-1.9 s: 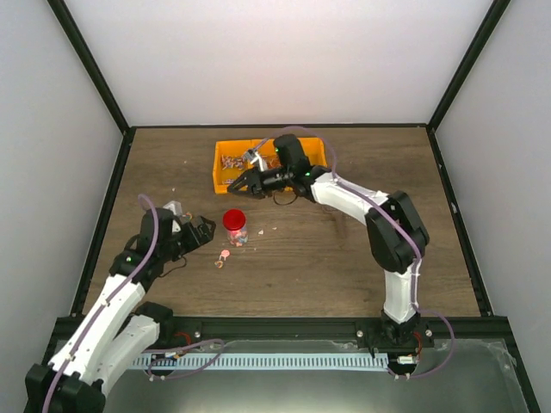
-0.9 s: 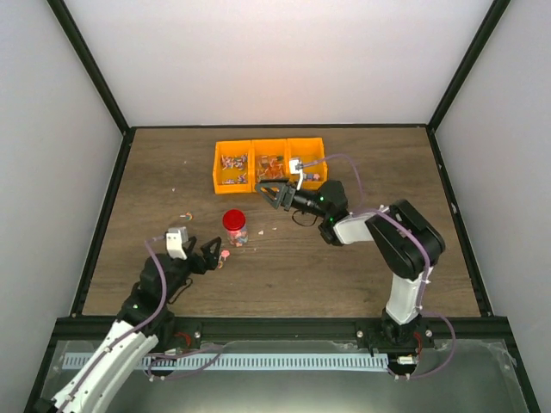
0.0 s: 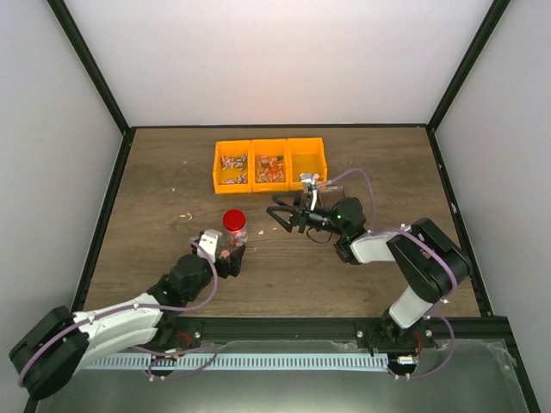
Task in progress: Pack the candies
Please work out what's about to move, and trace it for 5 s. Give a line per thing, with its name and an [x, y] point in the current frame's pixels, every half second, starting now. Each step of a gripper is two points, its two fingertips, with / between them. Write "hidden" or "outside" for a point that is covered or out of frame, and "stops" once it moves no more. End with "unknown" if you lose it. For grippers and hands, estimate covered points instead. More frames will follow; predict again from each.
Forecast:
candy jar with red lid: [235, 227] [235, 227] [236, 227] [238, 226] [240, 227] [243, 228] [246, 228] [248, 228] stops
robot's left gripper: [219, 236]/[246, 247] [219, 228]/[246, 240] [224, 229]/[245, 240] [228, 228]/[249, 241] [231, 223]/[250, 235] [234, 223]/[248, 233] [238, 224]/[251, 235] [240, 223]/[253, 235] stops
robot's right gripper: [268, 208]/[273, 196] [269, 211]/[275, 198] [266, 210]/[271, 198] [265, 212]/[269, 202] [262, 208]/[266, 199] [261, 209]/[264, 201] [257, 205]/[259, 203] [248, 208]/[251, 206] [252, 209]/[252, 208] [258, 215]/[258, 215] [262, 236]/[262, 235]

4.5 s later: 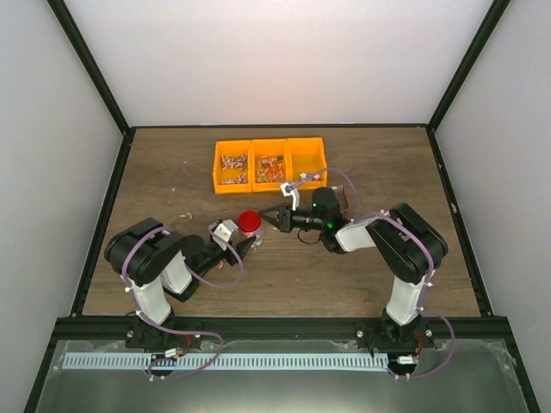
robot's right gripper: [258, 215]/[258, 215] [262, 236]/[262, 236] [264, 226]/[265, 226] [266, 225]/[267, 225] [259, 213]/[260, 212] [255, 210]/[256, 210] [256, 214]/[256, 214] [259, 218]/[259, 218] [263, 251]/[263, 251] [249, 204]/[253, 202] [248, 212]/[251, 210]

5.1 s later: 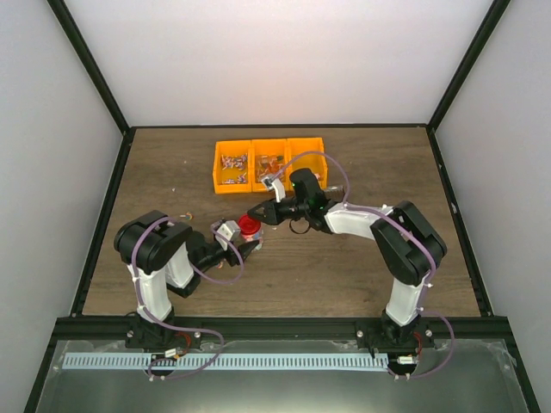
robot's right gripper: [248, 214]/[251, 212] [251, 215]/[251, 215] [256, 221]/[256, 221] [259, 250]/[259, 249] [249, 207]/[253, 204] [248, 213]/[250, 212] [252, 218]/[252, 218] [256, 251]/[256, 251] [251, 213]/[255, 210] [244, 217]/[248, 215] [245, 216]/[245, 216]

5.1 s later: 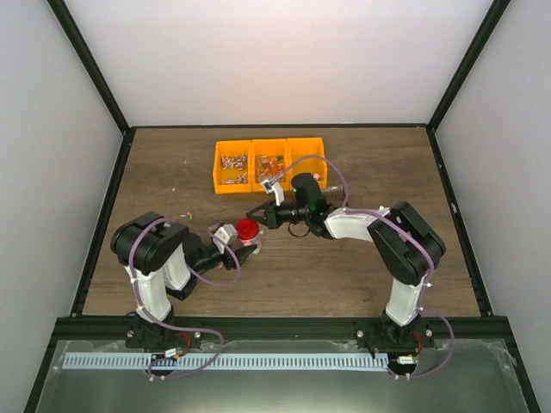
candy jar with red lid: [248, 237] [248, 237] [245, 234] [246, 234] [250, 237] [254, 242] [255, 245] [256, 248] [255, 249] [254, 249] [251, 246]
robot's left gripper: [244, 232]/[255, 246] [246, 234]/[256, 249] [242, 232]/[253, 245] [243, 231]/[254, 244] [248, 233]/[257, 248] [254, 238]/[260, 254] [254, 239]/[261, 255] [254, 242]/[260, 259] stops
robot's right gripper: [246, 217]/[247, 217] [253, 223]/[253, 223] [246, 244]/[246, 244] [252, 269]/[252, 268] [247, 219]/[253, 215] [250, 223]/[256, 220] [253, 226]/[256, 225] [259, 230]/[259, 230] [260, 232]/[260, 232] [260, 236]/[260, 235] [257, 241]/[257, 241]

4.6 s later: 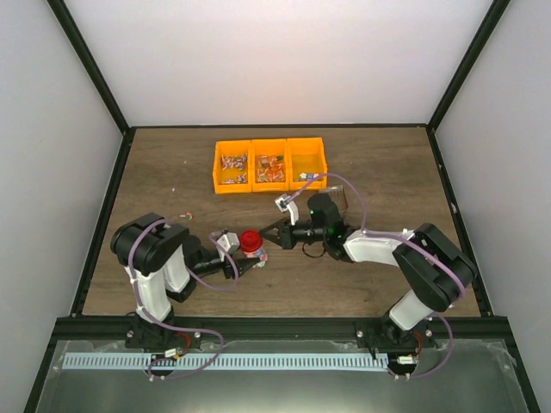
robot's right gripper: [259, 236]/[259, 235] [254, 273]/[255, 273] [265, 258]/[267, 257] [260, 235]/[265, 233] [253, 229]/[257, 227] [253, 226]/[255, 224] [255, 229]/[256, 228] [260, 232]/[260, 232] [264, 241]/[264, 240] [266, 270]/[267, 268] [259, 230]/[263, 228]

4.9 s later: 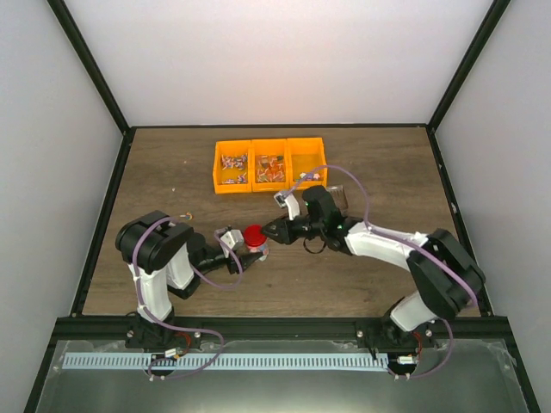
candy jar with red lid: [256, 243] [256, 244] [257, 245] [257, 246] [258, 249] [257, 246] [255, 235] [252, 232] stops
robot's left gripper: [254, 237]/[262, 253] [254, 237]/[262, 253] [254, 237]/[262, 254] [256, 239]/[263, 256] [257, 242]/[264, 259] [257, 242]/[264, 259] [251, 229]/[261, 244] [248, 224]/[260, 237] [245, 222]/[260, 239] [239, 222]/[257, 242] [233, 224]/[252, 242]
robot's right gripper: [260, 231]/[265, 229] [255, 226]/[257, 225] [257, 228]/[258, 227] [260, 231]/[260, 231] [262, 235]/[262, 235] [264, 237]/[264, 237] [262, 293]/[262, 293] [269, 283]/[269, 283] [281, 276]/[281, 276] [285, 266]/[286, 265] [324, 189]/[355, 185]

